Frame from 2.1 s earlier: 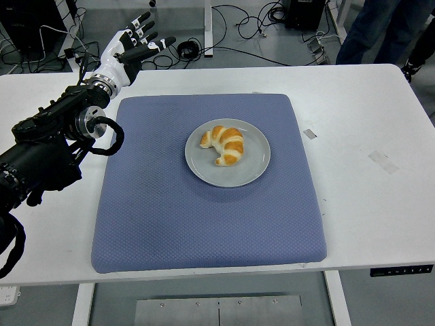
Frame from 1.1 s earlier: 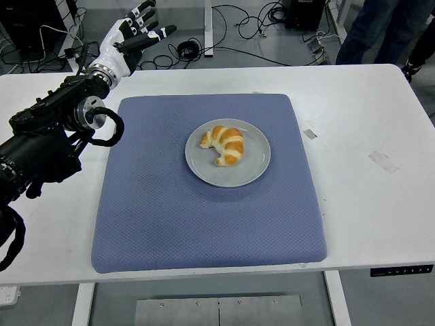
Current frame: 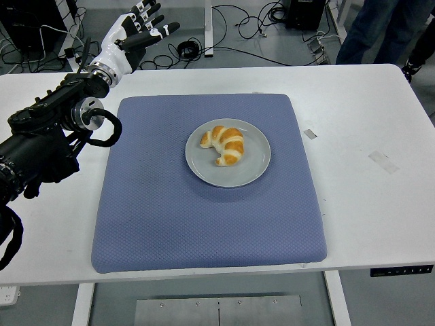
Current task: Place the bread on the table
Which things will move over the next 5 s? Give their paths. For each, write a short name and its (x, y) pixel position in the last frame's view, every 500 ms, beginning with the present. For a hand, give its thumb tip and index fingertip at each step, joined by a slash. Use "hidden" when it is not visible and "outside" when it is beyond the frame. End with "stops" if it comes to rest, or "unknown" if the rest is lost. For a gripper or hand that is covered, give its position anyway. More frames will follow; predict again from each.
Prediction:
white and black robot hand: (179, 25)/(154, 0) (178, 35)/(157, 4) (201, 39)/(181, 1) (202, 80)/(200, 26) (198, 113)/(208, 59) (201, 138)/(219, 87) (209, 151)/(233, 104) (216, 155)/(241, 110) (218, 157)/(243, 112) (214, 160)/(240, 116) (213, 161)/(239, 117)

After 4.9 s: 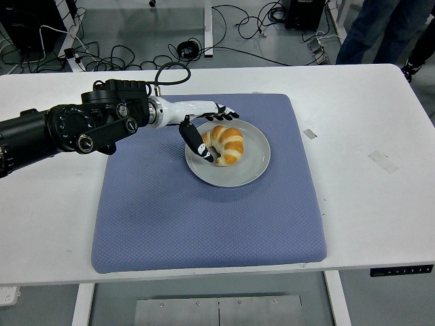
golden croissant: (224, 145) (224, 145) (224, 145) (224, 147) (222, 148) (215, 135) (189, 119) (163, 123) (152, 127) stops
white and black robot hand: (213, 161)/(239, 117) (213, 162)/(239, 118) (213, 162)/(239, 118) (216, 162)/(239, 124) (218, 159)/(239, 134) (214, 138)/(231, 122) (190, 119)/(204, 104) (163, 123)/(176, 108) (152, 127)/(165, 112) (153, 130)/(166, 107) (157, 121)/(169, 73)

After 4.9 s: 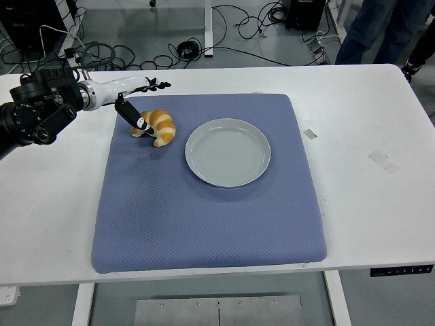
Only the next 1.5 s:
white and black robot hand: (154, 132)/(171, 85) (165, 89)/(166, 38) (162, 46)/(145, 8) (161, 31)/(134, 3)

